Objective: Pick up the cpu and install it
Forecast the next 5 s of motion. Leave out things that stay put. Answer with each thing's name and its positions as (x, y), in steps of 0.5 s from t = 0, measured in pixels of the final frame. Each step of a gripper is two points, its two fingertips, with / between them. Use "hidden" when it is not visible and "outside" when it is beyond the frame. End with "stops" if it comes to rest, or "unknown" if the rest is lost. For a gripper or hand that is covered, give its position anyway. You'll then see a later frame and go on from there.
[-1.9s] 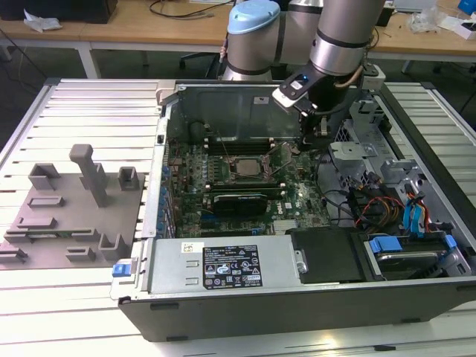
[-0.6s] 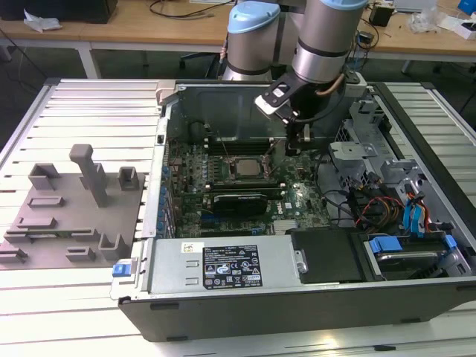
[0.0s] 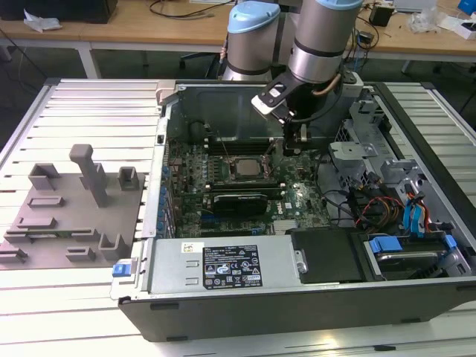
metal CPU socket retention plate: (274, 156) (270, 155) (264, 155) (256, 159) (248, 167) stops
gripper: (286, 155)/(286, 154) (282, 155)/(282, 154) (275, 155)/(275, 155) (264, 155)/(264, 155) (257, 155)/(257, 155) (255, 156)/(255, 155) (252, 157)/(252, 156) (250, 157)/(250, 157) stops

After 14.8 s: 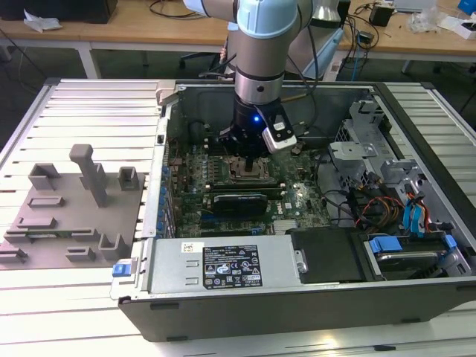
gripper: (249, 169)/(248, 169) (250, 169)/(250, 169) (250, 169)/(250, 169) (250, 167)/(250, 167) (249, 166)/(249, 166) (242, 166)/(242, 166) (237, 167)/(236, 167) (234, 168)/(233, 168) stops

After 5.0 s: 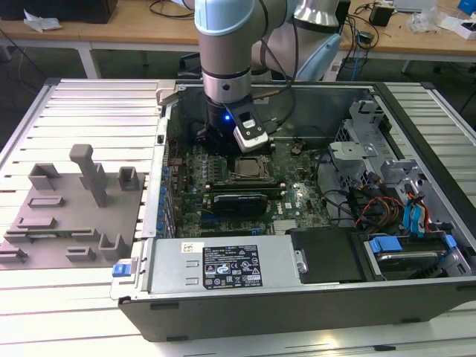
gripper: (232, 167)/(231, 167) (232, 161)/(232, 161) (234, 160)/(234, 160) (247, 160)/(246, 160) (252, 160)/(252, 160) (253, 156)/(253, 156) stops

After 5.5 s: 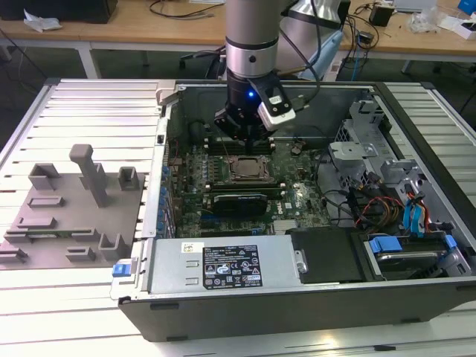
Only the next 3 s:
gripper: (249, 154)/(248, 154) (243, 154)/(243, 154) (239, 154)/(238, 154) (234, 154)/(234, 154) (228, 154)/(228, 154) (223, 154)/(223, 154) (220, 154)/(220, 154)

